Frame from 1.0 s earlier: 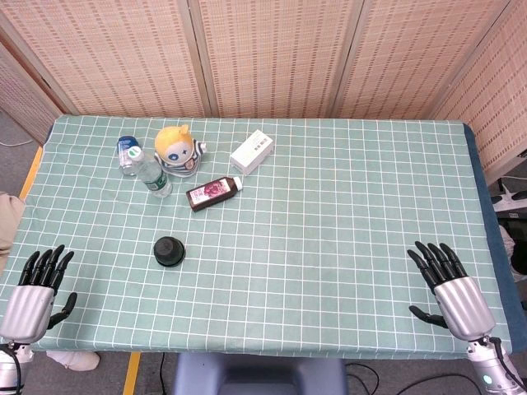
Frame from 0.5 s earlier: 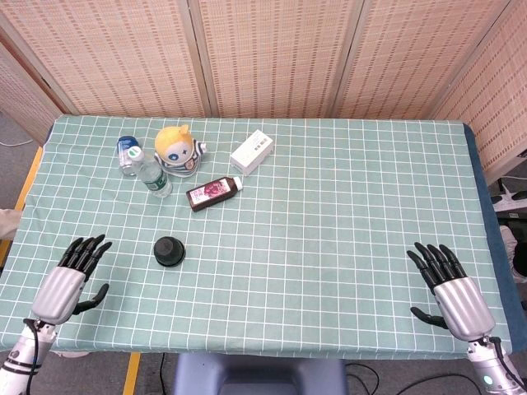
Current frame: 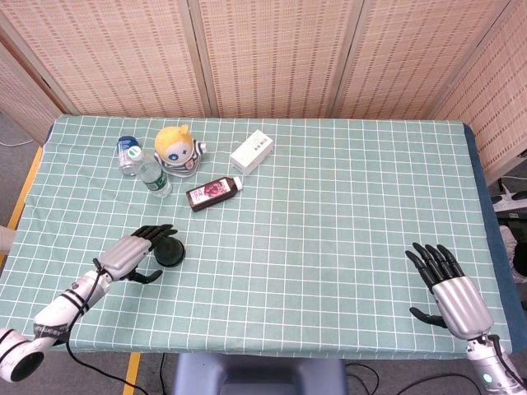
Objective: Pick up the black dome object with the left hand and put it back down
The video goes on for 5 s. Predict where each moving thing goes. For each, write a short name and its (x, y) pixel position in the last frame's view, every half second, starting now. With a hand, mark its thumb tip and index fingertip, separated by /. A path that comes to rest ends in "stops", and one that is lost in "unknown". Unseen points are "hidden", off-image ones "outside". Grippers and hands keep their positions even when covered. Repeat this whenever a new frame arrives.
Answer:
black dome dice cup cover: (169, 250) (169, 250) (169, 250) (168, 253) (168, 252) (171, 249) (168, 212) (154, 208) (159, 251) (113, 225) (126, 235)
black round base with dice: (170, 253) (170, 253) (170, 253) (169, 255) (170, 254) (174, 250) (181, 212) (168, 208) (164, 254) hidden (128, 235)
left robot hand: (161, 272)/(177, 231) (170, 265)/(187, 228) (166, 267)/(183, 232) (164, 268)/(180, 238) (164, 267)/(179, 239) (167, 263)/(179, 233) (170, 227)/(174, 195) (152, 225)/(159, 190) (156, 267)/(170, 235) (124, 235)/(130, 221) (124, 252)/(135, 220)

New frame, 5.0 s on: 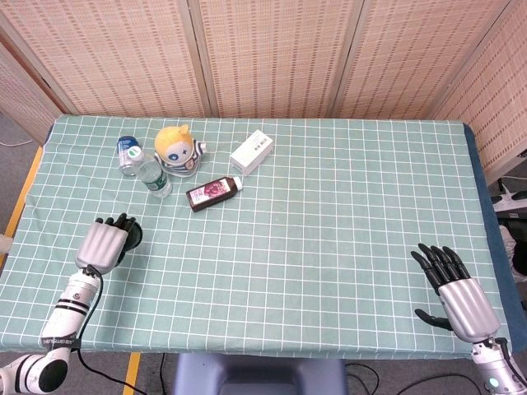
black dome dice cup cover: (126, 235) (156, 255) (167, 263) (170, 263) (170, 263) (171, 265) (170, 266) (168, 266) (167, 266) (167, 265) (170, 261)
black round base with dice: (128, 235) (161, 257) (169, 264) stops
left robot hand: (124, 252)/(135, 220) (156, 271)/(166, 240) (164, 277)/(177, 248) (166, 277)/(184, 237) (165, 279)/(184, 240) (166, 280)/(186, 240) (165, 281)/(184, 242) (164, 282)/(184, 242) (160, 280)/(179, 238) (158, 278)/(171, 248) (160, 273)/(173, 243)

